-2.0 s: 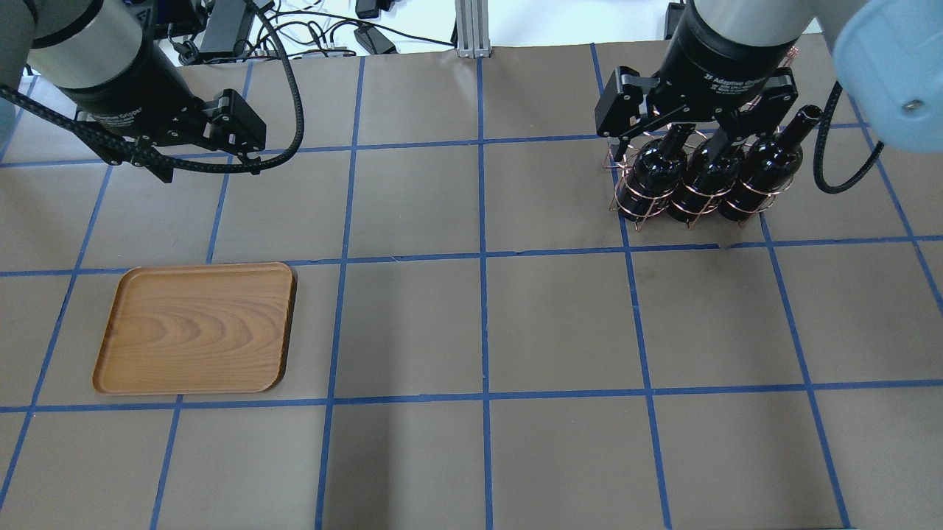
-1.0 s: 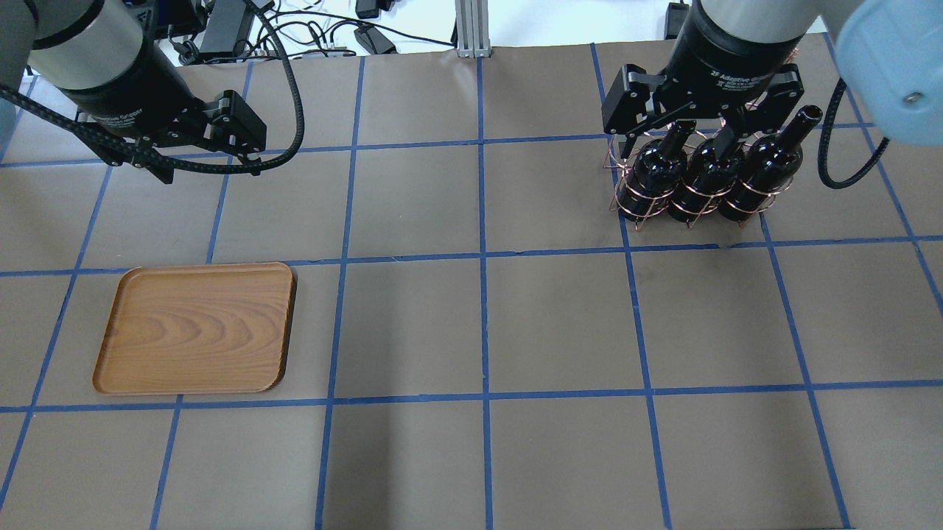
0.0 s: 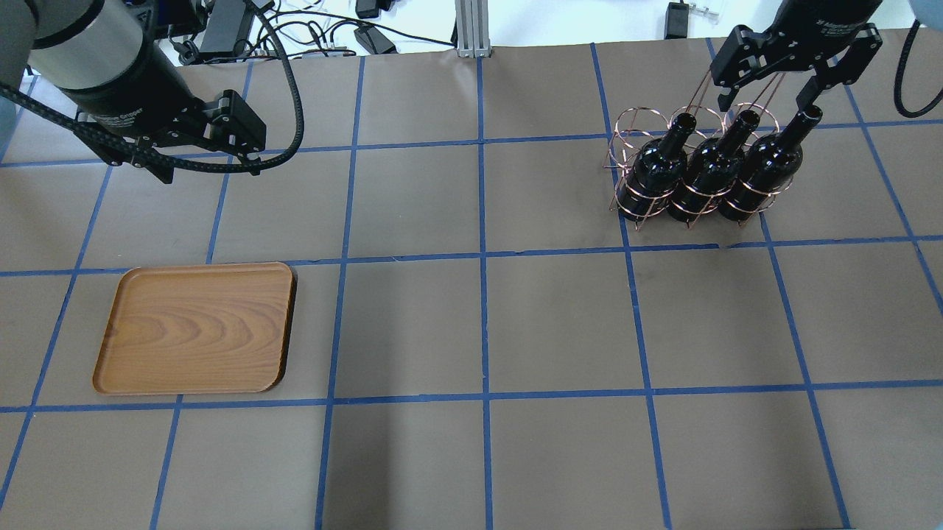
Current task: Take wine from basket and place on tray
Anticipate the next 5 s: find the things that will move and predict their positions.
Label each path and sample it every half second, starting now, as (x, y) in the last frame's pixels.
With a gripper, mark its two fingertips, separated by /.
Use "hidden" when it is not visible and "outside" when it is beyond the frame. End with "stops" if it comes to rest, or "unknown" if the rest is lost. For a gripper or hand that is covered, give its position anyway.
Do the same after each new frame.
dark wine bottle: (710, 172) (710, 172) (710, 172) (713, 171) (719, 168) (731, 165) (733, 177) (678, 266) (559, 281) (450, 285) (437, 291)
robot's right gripper: (728, 104)/(801, 104) (719, 119)/(786, 118) (714, 125)/(773, 125) (728, 130)/(757, 130) (745, 119)/(769, 117) (774, 81)/(802, 79) (761, 113)/(793, 111) (690, 212)/(722, 212) (545, 236)/(573, 240) (438, 247)/(462, 252) (420, 249)/(453, 257)

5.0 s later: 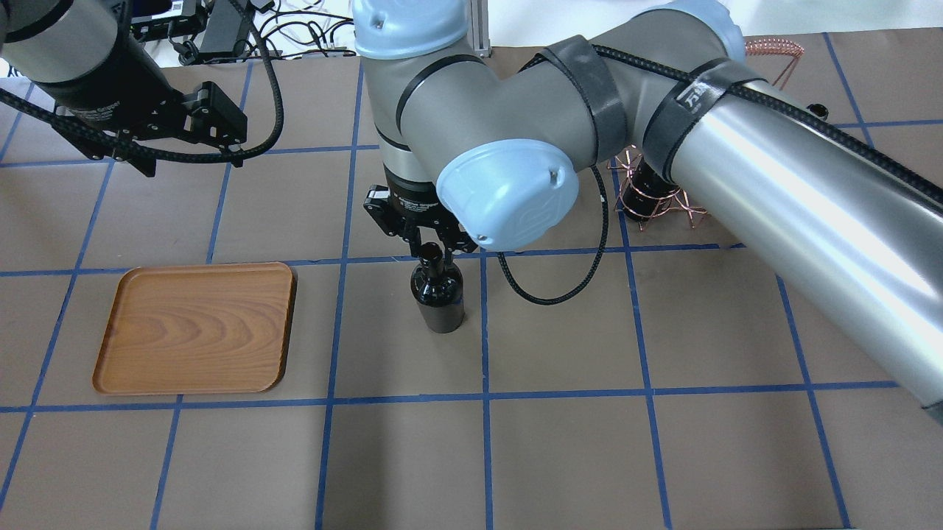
dark wine bottle: (436, 292) (436, 292) (436, 292) (436, 292) (436, 292) (436, 292) (436, 292) (436, 292) (438, 294) (410, 279) (364, 254)
robot's left gripper: (158, 168)/(238, 159) (155, 172)/(236, 163) (188, 180)/(267, 174) (269, 196)/(347, 200) (338, 207)/(411, 215) (385, 229)/(453, 237) (399, 244)/(458, 252) (401, 255)/(454, 263) (416, 261)/(440, 265) (414, 265)/(437, 268) (377, 237)/(401, 241)
robot's right gripper: (420, 248)/(454, 256) (435, 192)/(506, 204) (549, 152)/(627, 150) (620, 146)/(701, 138) (626, 148)/(708, 140) (638, 148)/(722, 138) stops

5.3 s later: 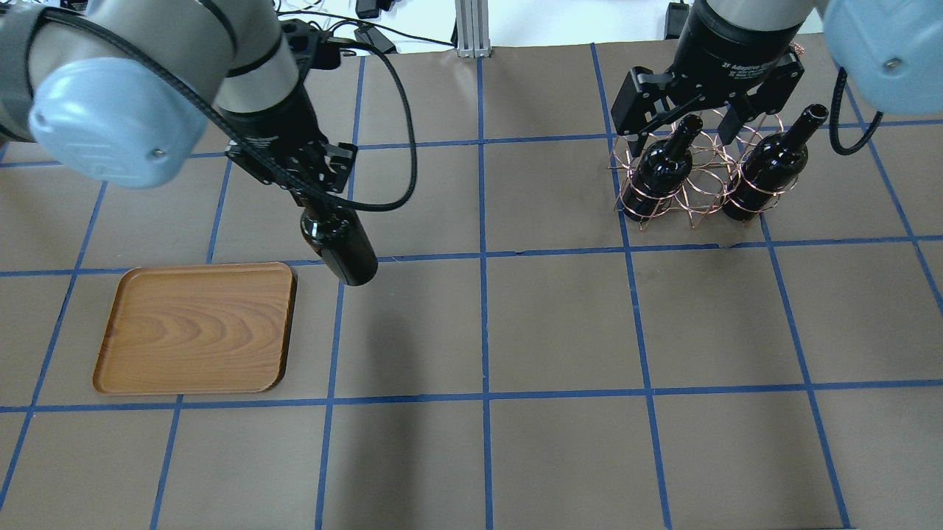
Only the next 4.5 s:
dark wine bottle: (337, 239) (224, 236) (174, 260) (157, 275) (158, 288) (165, 298) stops
robot's left gripper: (309, 201)/(333, 204) (176, 193)/(200, 197) (113, 228)/(136, 231) (102, 242)/(123, 245) (110, 255)/(131, 258) (109, 256)/(133, 259) (73, 239)/(135, 244) (22, 212)/(102, 213) (74, 206)/(156, 201) (156, 199)/(235, 195)

